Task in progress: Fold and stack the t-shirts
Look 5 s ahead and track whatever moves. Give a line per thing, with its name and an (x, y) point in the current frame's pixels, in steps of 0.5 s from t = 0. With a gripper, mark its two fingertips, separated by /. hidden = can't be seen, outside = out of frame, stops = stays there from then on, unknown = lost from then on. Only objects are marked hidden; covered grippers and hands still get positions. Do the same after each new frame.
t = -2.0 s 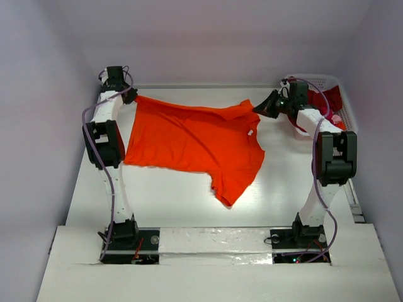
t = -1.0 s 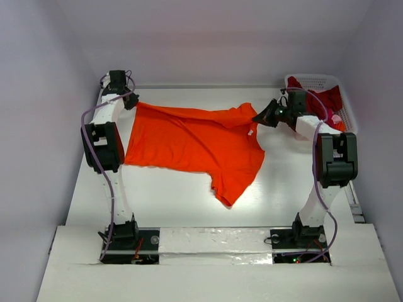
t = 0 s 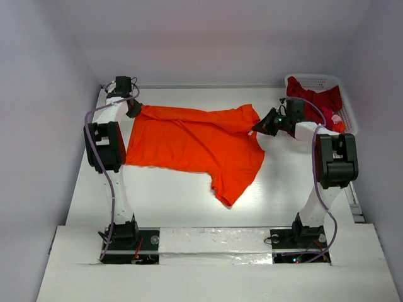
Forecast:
robot's left gripper: (138, 114)/(139, 113) (136, 111)/(137, 111) (131, 112)/(132, 111) (132, 117)/(133, 116) (126, 130)/(137, 119) (121, 132)/(131, 122) (129, 160)/(136, 154) (127, 163)/(135, 159) (126, 166)/(133, 161) (125, 165)/(132, 161) (121, 167)/(128, 162)
robot's right gripper: (252, 128)/(252, 128) (253, 124)/(253, 124) (254, 122)/(254, 122) (254, 127)/(254, 127) (252, 128)/(263, 138) (250, 129)/(264, 138) (238, 167)/(251, 172) (231, 193)/(245, 195) (224, 201)/(237, 201) (224, 203)/(235, 204) (227, 206)/(232, 207)

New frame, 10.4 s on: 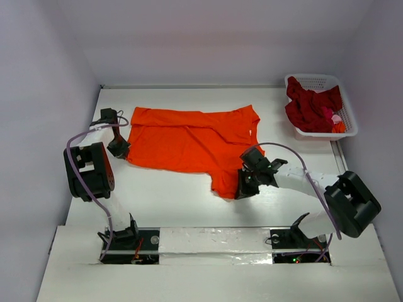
orange t-shirt: (200, 144) (200, 143) (199, 142) (199, 140) (199, 139) (199, 136) (199, 135) stops
robot's left gripper: (124, 158)/(125, 157) (125, 156)/(126, 155) (124, 147)/(125, 146) (125, 146)/(126, 145) (126, 140)/(127, 139) (127, 134)/(128, 133) (128, 129)/(129, 129) (129, 129)/(130, 128) (129, 126)/(130, 125) stops
robot's right gripper: (235, 198)/(235, 198) (239, 186)/(239, 186) (244, 173)/(244, 173) (244, 166)/(244, 166) (246, 157)/(246, 157) (250, 148)/(250, 148) (251, 142)/(251, 142) (251, 132)/(251, 132) (250, 133)/(250, 133) (249, 126)/(249, 126) (250, 127)/(250, 127)

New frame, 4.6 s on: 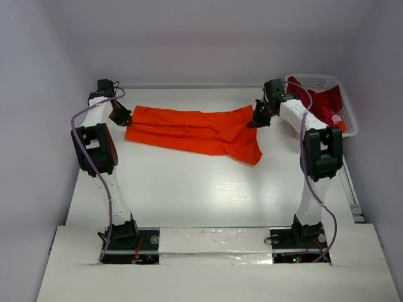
robot's left gripper: (130, 125)/(131, 124) (131, 124)/(132, 123) (125, 131)/(136, 119) (127, 119)/(128, 118) (135, 131)/(137, 130) stops
robot's right gripper: (250, 127)/(250, 127) (250, 128)/(250, 128) (244, 124)/(259, 130) (245, 126)/(247, 127) (230, 134)/(235, 135) (228, 130)/(232, 132) (226, 137)/(231, 138) stops

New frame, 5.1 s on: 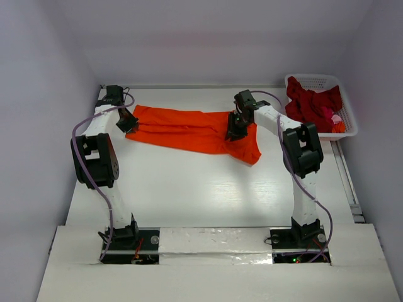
robot's left gripper: (135, 132)/(137, 130) (135, 132)/(137, 130) (135, 132)/(137, 130) (135, 132)/(137, 130) (134, 132)/(136, 130) (133, 131)/(136, 129) (139, 133)/(141, 132) (148, 136)/(149, 135) (149, 127)/(150, 126) (148, 126)/(149, 125) (145, 127)/(146, 126)
robot's right gripper: (226, 140)/(230, 141) (226, 140)/(231, 141) (228, 142)/(228, 142) (227, 131)/(227, 131) (225, 126)/(225, 126) (239, 119)/(239, 119) (232, 122)/(248, 128) (230, 123)/(246, 127) (230, 127)/(246, 131) stops

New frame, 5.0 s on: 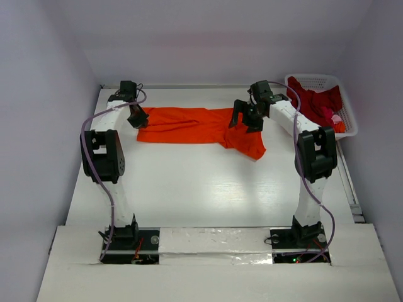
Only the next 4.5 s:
robot's left gripper: (145, 127)/(146, 126) (146, 132)/(147, 132) (146, 132)/(146, 132) (145, 126)/(146, 126) (141, 126)/(142, 126) (145, 119)/(145, 118) (150, 124)/(151, 124) (150, 126)/(151, 125) (149, 134)/(150, 133) (160, 152)/(161, 151)
robot's right gripper: (230, 128)/(246, 132) (230, 128)/(246, 132) (230, 128)/(246, 132) (230, 128)/(246, 132) (230, 130)/(247, 134) (240, 130)/(240, 130) (241, 129)/(241, 129) (242, 129)/(242, 129) (241, 126)/(241, 126) (242, 120)/(242, 120)

